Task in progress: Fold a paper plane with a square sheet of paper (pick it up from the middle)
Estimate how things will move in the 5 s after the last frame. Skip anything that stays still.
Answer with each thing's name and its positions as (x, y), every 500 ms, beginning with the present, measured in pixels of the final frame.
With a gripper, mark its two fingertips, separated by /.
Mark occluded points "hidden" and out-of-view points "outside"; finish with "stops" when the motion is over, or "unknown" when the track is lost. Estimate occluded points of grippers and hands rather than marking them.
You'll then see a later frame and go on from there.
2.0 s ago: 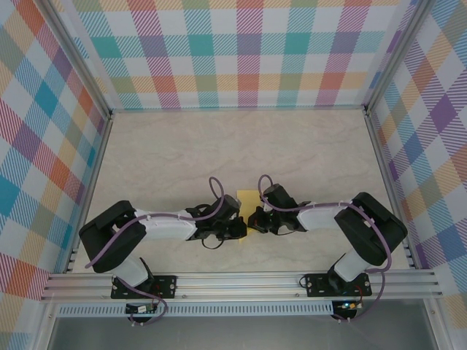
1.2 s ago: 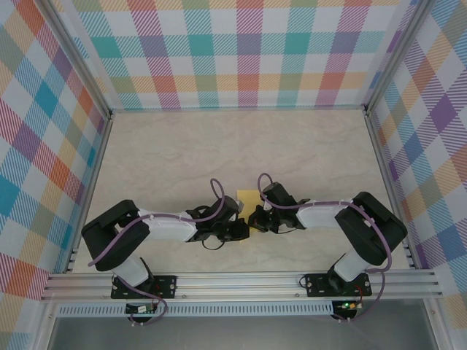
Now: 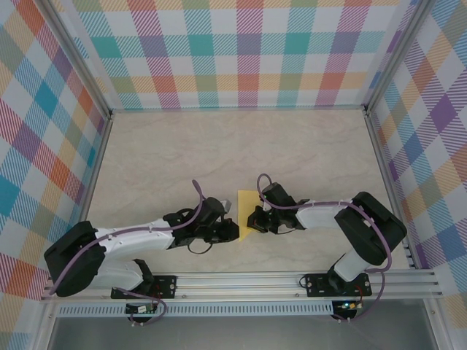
robot's left gripper: (237, 234)/(239, 234) (241, 235)/(243, 234) (238, 235)/(239, 235) (239, 235)/(239, 235) (239, 235)/(239, 235) (238, 235)/(238, 235) (227, 237)/(228, 237) (233, 222)/(235, 222) (230, 224)/(232, 225) (229, 225)/(231, 226) (228, 216)/(237, 216)
robot's right gripper: (248, 225)/(249, 226) (248, 225)/(249, 226) (246, 220)/(247, 220) (248, 223)/(248, 224) (254, 218)/(255, 219) (264, 211)/(265, 212) (264, 206)/(268, 209) (256, 216)/(263, 220) (252, 217)/(259, 222) (250, 213)/(257, 218) (247, 208)/(254, 213)

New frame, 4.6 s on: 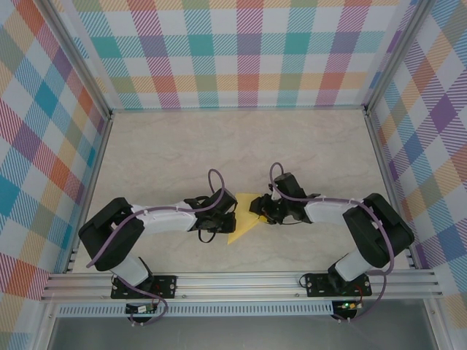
robot's left gripper: (229, 225)/(232, 225) (227, 218)/(238, 218) (228, 228)/(242, 232) (232, 231)/(245, 236) (232, 228)/(244, 233) (230, 229)/(239, 232) (233, 231)/(237, 233) (235, 233)/(237, 234) (236, 231)/(237, 231) stops
robot's right gripper: (249, 211)/(255, 216) (247, 207)/(253, 211) (245, 206)/(252, 210) (245, 206)/(251, 210) (245, 206)/(251, 210) (245, 206)/(252, 210) (245, 207)/(252, 211) (248, 204)/(255, 209) (256, 207)/(262, 211) (250, 216)/(252, 216) (244, 214)/(245, 215)

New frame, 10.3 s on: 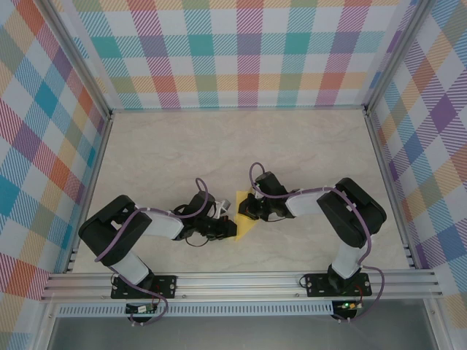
robot's left gripper: (238, 234)/(239, 234) (237, 236)/(238, 236) (237, 237)/(237, 237) (228, 243)/(231, 242) (231, 230)/(234, 228) (242, 222)/(245, 220) (242, 228)/(245, 226) (241, 236)/(243, 235) (235, 243)/(238, 242) (230, 233)/(234, 232) (239, 225)/(243, 223)

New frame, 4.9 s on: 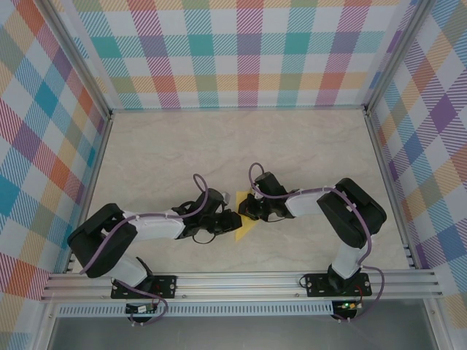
robot's right gripper: (239, 213)/(240, 214) (239, 213)/(240, 214) (240, 213)/(241, 213) (239, 213)/(241, 213) (239, 212)/(241, 213) (242, 206)/(243, 206) (242, 213)/(243, 213) (245, 208)/(246, 208) (252, 198)/(253, 199) (260, 186)/(262, 187) (251, 187)/(252, 187)

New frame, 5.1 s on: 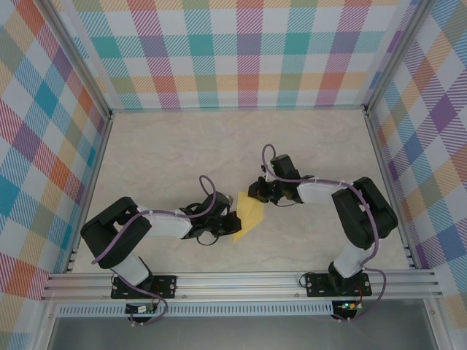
robot's left gripper: (240, 229)/(240, 229) (240, 228)/(240, 228) (234, 225)/(239, 224) (238, 231)/(243, 229) (229, 239)/(234, 237) (241, 230)/(246, 228) (230, 246)/(235, 244) (236, 225)/(241, 223) (239, 226)/(241, 226) stops
robot's right gripper: (248, 194)/(248, 194) (248, 204)/(248, 204) (248, 204)/(249, 204) (248, 204)/(249, 204) (248, 204)/(249, 204) (248, 204)/(249, 204) (249, 204)/(249, 204) (249, 204)/(249, 204) (249, 203)/(249, 203) (252, 200)/(253, 200) (261, 188)/(262, 189)

